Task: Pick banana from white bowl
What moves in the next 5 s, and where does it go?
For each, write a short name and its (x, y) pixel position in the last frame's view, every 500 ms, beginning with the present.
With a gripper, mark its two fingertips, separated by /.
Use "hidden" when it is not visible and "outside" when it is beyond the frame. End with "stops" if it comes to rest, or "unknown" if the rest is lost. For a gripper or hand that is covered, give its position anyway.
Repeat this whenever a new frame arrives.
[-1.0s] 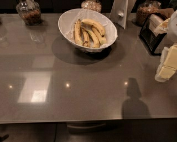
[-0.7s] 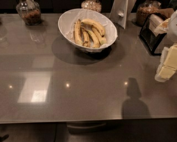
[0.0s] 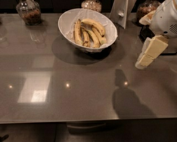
robot gripper: (140, 67)/(137, 64) (119, 52)/(116, 49) (109, 45)/(107, 41) (106, 41)/(104, 37) (98, 35)/(97, 31) (92, 29)/(93, 25) (91, 25)/(93, 21) (91, 25)/(95, 21) (93, 26)/(97, 21) (93, 27)/(98, 22) (93, 29)/(98, 23)

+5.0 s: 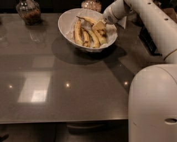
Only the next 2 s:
robot gripper: (93, 29)/(98, 23) (94, 30)/(99, 24) (95, 29)/(99, 24) (96, 29)/(100, 24) (96, 26)/(100, 21)

